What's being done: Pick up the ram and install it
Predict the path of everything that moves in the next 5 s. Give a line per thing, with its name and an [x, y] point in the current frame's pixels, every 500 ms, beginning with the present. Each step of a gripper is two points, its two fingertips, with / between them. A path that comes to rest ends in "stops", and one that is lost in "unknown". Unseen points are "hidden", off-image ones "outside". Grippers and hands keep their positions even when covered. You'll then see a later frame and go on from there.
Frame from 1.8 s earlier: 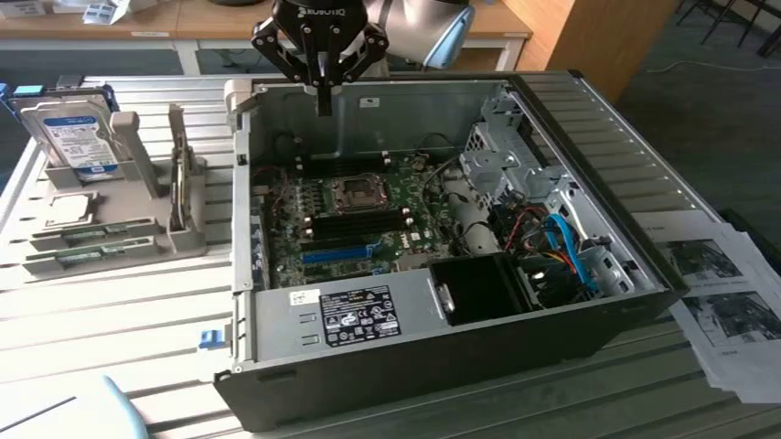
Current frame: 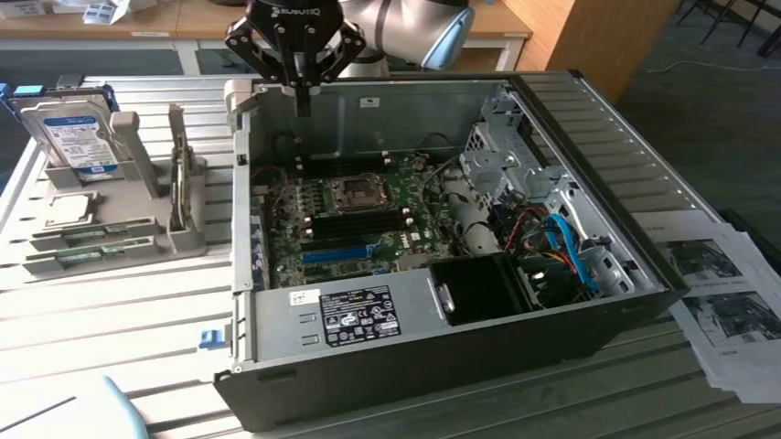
black Robotiq gripper: [300, 117]/[307, 117] [290, 117]/[297, 117] [277, 117]/[284, 117] [263, 117]/[270, 117] [249, 118]/[257, 118] [234, 119]/[241, 119] [218, 120]/[226, 120] [203, 120]/[210, 120] [182, 122]/[189, 122] [165, 122]/[174, 122] [144, 123]/[153, 123]

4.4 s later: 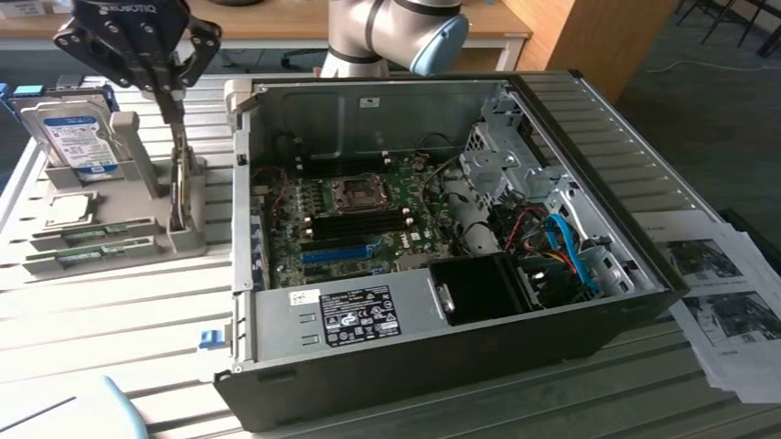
black Robotiq gripper: [170, 122]/[178, 122] [148, 123]/[158, 123] [128, 124]/[138, 124] [111, 125]/[120, 125] [93, 126]/[103, 126] [74, 126]/[84, 126] [49, 128]/[60, 127] [28, 129]/[39, 127] [10, 129]/[21, 128] [1, 130]/[12, 129] [1, 130]/[12, 129]

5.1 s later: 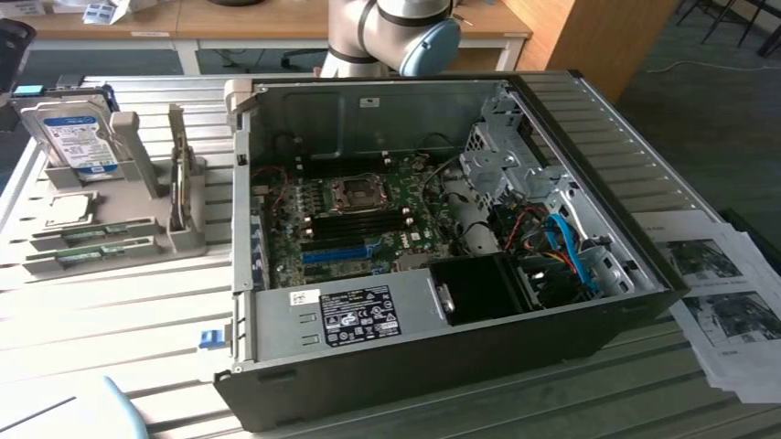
black Robotiq gripper: [1, 130]/[12, 129] [3, 127]/[14, 126] [5, 124]/[16, 123] [7, 121]/[18, 120] [9, 118]/[20, 117] [12, 115]/[23, 114] stops

